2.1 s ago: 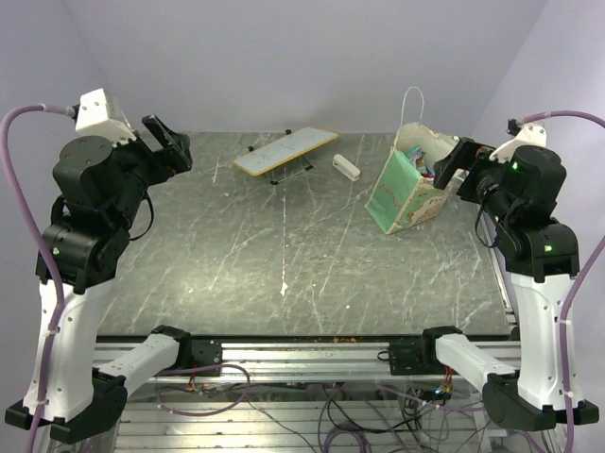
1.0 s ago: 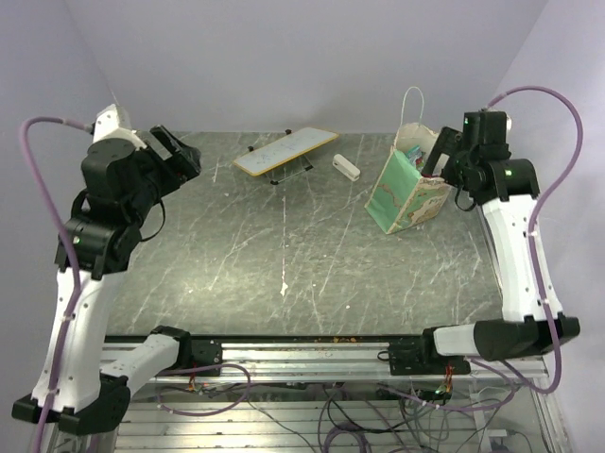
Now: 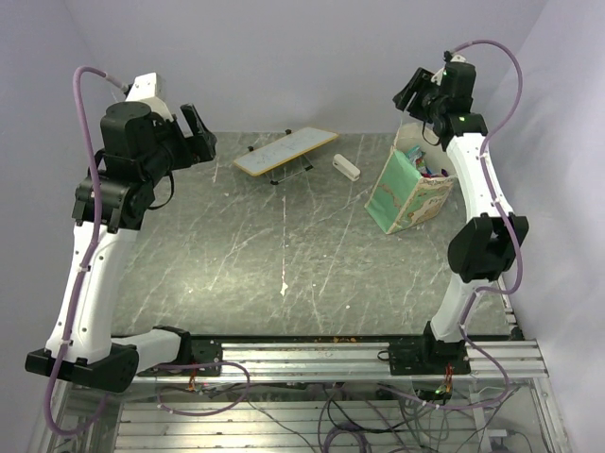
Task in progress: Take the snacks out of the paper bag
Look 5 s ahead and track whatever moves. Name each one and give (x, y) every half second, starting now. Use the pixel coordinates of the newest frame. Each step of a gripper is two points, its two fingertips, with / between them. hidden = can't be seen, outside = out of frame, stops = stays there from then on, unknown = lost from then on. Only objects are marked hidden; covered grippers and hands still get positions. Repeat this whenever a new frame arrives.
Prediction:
green paper bag: (411, 179) (411, 179) (409, 190) (357, 207) (305, 216) stops
purple candy packet: (429, 176) (429, 176) (431, 180) hidden (309, 206) stops
teal candy packet: (416, 162) (416, 162) (410, 170) (345, 191) (287, 215) stops
robot's left gripper: (179, 144)/(214, 137) (176, 140)/(212, 135) (186, 141)/(219, 132) (200, 160)/(228, 146) (188, 187)/(213, 170) (210, 201)/(228, 181) (253, 206)/(267, 186) (273, 196)/(284, 183) (270, 186)/(275, 182) stops
robot's right gripper: (395, 99)/(411, 106) (386, 112)/(387, 112) (378, 131)/(379, 131) (302, 182)/(303, 182) (231, 212)/(240, 209) (287, 216)/(316, 201) (339, 194)/(374, 191) (366, 164)/(394, 174) (364, 157)/(375, 174) (347, 166)/(350, 182) (337, 148)/(337, 160)

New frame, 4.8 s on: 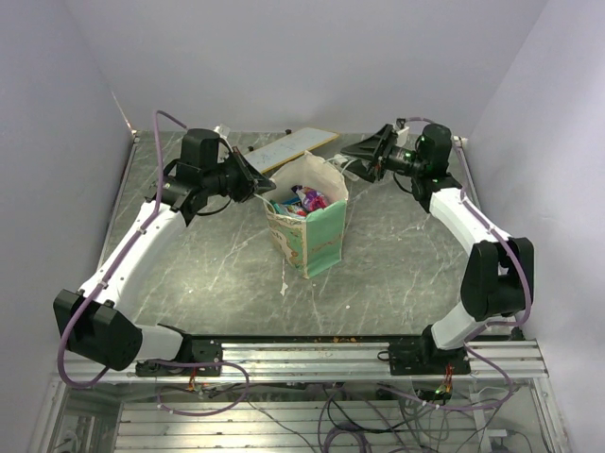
green paper bag: (305, 214) (305, 214) (307, 213) (326, 205) (378, 187) (357, 203) (352, 208) (354, 208) (358, 206) stops
purple candy packet: (311, 202) (311, 202) (312, 200) (318, 196) hidden (342, 193) (342, 198) (344, 200) (346, 198) stops
teal candy packet: (287, 210) (287, 210) (289, 210) (296, 206) hidden (333, 219) (332, 223) (335, 226) (340, 226) hidden (346, 224)
yellow-green snack packet: hidden hidden hidden (283, 207) hidden hidden hidden hidden (343, 235) stops
robot's left gripper: (274, 186)/(274, 186) (274, 187)/(274, 187) (272, 187)/(272, 187) (270, 190)/(282, 179) (259, 207)/(282, 192) (249, 202)/(274, 189) (255, 214)/(279, 200) (312, 233)/(330, 229) (336, 235)/(351, 224) (342, 228)/(356, 213) (345, 220)/(355, 207)
robot's right gripper: (341, 151)/(341, 164) (336, 135)/(334, 147) (332, 133)/(332, 134) (375, 130)/(375, 130) (402, 108)/(402, 109) (338, 150)/(338, 150) (338, 165)/(339, 165) (347, 144)/(348, 144) stops

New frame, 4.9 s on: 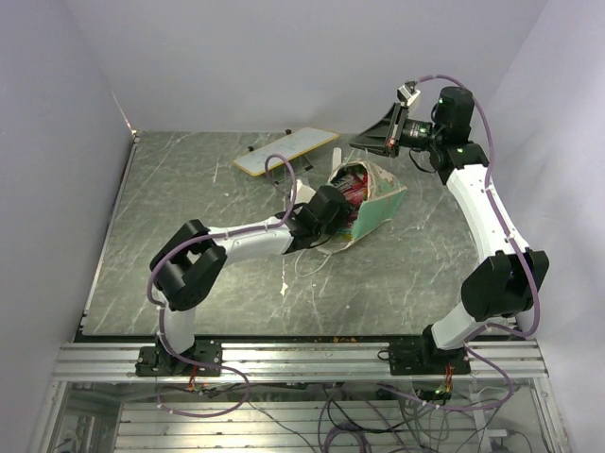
green paper bag: (359, 205) (361, 203) (368, 202) (367, 208) (360, 217) (355, 224) (353, 225) (353, 226) (353, 226) (353, 225) (349, 230)
purple candy packet: (350, 196) (345, 197) (331, 199) (309, 203) (280, 209) (267, 202) (245, 212) (236, 217) stops
teal candy packet: (346, 225) (349, 221) (365, 219) (362, 221) (344, 227) (334, 231) (332, 233) (332, 233) (332, 233) (332, 232) (327, 236)
yellow-green snack packet: (345, 232) hidden (374, 231) hidden hidden hidden hidden hidden hidden hidden hidden
robot's left gripper: (343, 221)/(355, 207) (350, 207)/(351, 206) (334, 206)/(335, 205) (297, 200)/(297, 200) (264, 210)/(264, 210) (266, 202)/(266, 202) (223, 233)/(237, 229) (213, 215)/(231, 208) (227, 233)/(239, 220) (227, 216)/(240, 203) (231, 241)/(244, 228)
robot's right gripper: (350, 141)/(350, 142) (362, 140)/(362, 140) (377, 130)/(378, 131) (391, 137)/(391, 138) (371, 148)/(372, 149) (370, 158)/(371, 158) (369, 160)/(369, 160) (368, 157)/(368, 157) (367, 155)/(368, 156) (368, 154)/(368, 155) (364, 164)/(364, 164)

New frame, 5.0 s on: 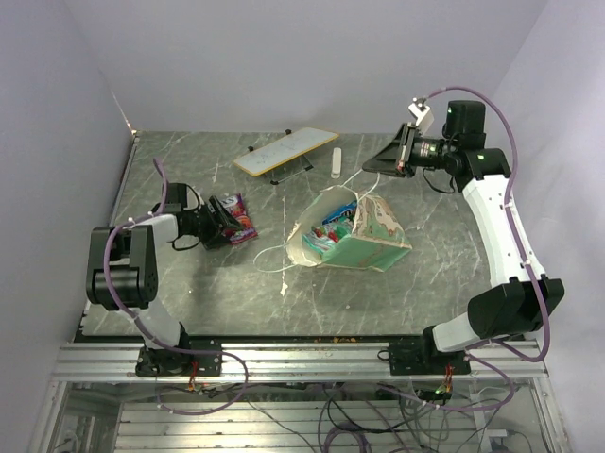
green paper bag: (349, 230) (345, 236) (346, 235) (347, 235) (347, 235) (352, 230) (359, 226) (373, 226) (373, 224) (345, 236) (332, 250)
teal candy packet: (326, 237) (321, 241) (322, 240) (324, 239) (326, 237) (335, 235) (344, 227) (357, 215) (356, 201) (322, 194) (275, 206)
yellow-green snack packet: hidden hidden hidden hidden hidden hidden (337, 239) (347, 234) (347, 227) (332, 248) (328, 267)
robot's left gripper: (230, 242)/(243, 228) (245, 223)/(262, 215) (305, 264)/(315, 262) (304, 250)/(319, 243) (305, 255)/(321, 246) (316, 243)/(319, 241) (334, 222)/(334, 222) (356, 203)/(356, 203) (361, 179)/(361, 179) (319, 177)/(319, 177) (270, 198)/(270, 198)
robot's right gripper: (363, 166)/(364, 167) (351, 186)/(351, 187) (353, 181)/(354, 181) (355, 182)/(355, 183) (356, 184)/(356, 184) (357, 185)/(357, 185) (373, 182)/(374, 182) (417, 160)/(419, 160) (405, 153)/(406, 152) (348, 167)/(348, 166) (327, 202)/(327, 201)

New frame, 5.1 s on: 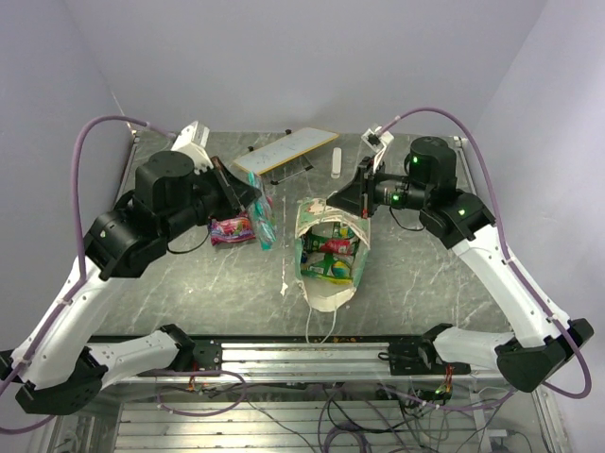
teal candy packet: (261, 210) (225, 190) (240, 190) (233, 207) (228, 216) stops
robot's left gripper: (258, 190)/(258, 190) (226, 172)/(226, 172) (232, 174)/(232, 174) (213, 198)/(213, 198) (204, 221)/(204, 221) (184, 223)/(201, 206) (229, 215)/(249, 204) (280, 236)/(301, 252) (328, 276)/(332, 289) (328, 268)/(330, 286) (327, 260)/(329, 276)
robot's right gripper: (327, 201)/(328, 200) (329, 188)/(330, 188) (327, 187)/(328, 187) (322, 181)/(323, 180) (320, 180)/(321, 180) (320, 180)/(321, 179) (320, 179)/(321, 179) (320, 183)/(321, 183) (321, 182)/(322, 182) (324, 171)/(324, 171) (325, 168)/(326, 167)

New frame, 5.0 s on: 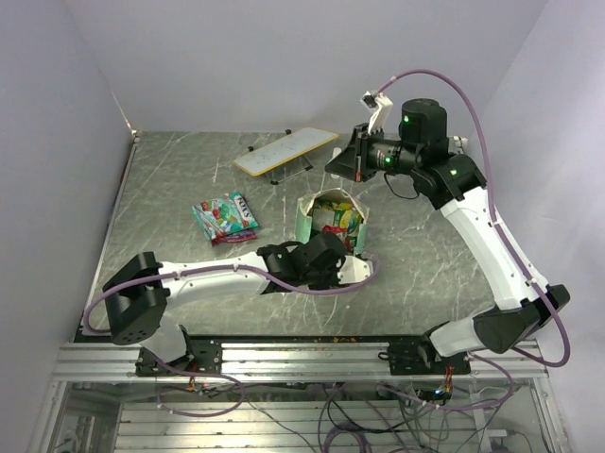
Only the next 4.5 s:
green paper bag: (332, 240) (332, 237) (333, 229) (337, 223) stops
yellow-green snack packet: hidden hidden hidden hidden hidden (305, 189) (235, 163) (206, 184) (177, 193) (156, 229)
robot's left gripper: (327, 261)/(329, 277) (328, 258)/(329, 270) (331, 255)/(331, 256) (336, 241)/(336, 241) (339, 226)/(339, 227) (301, 193)/(301, 194) (222, 156)/(222, 156) (217, 195)/(217, 195) (183, 191)/(183, 191) (168, 220)/(168, 220)
robot's right gripper: (326, 167)/(327, 167) (327, 165)/(328, 164) (332, 162)/(333, 161) (334, 164)/(334, 164) (335, 166)/(335, 166) (334, 167)/(335, 166) (337, 165)/(337, 165) stops

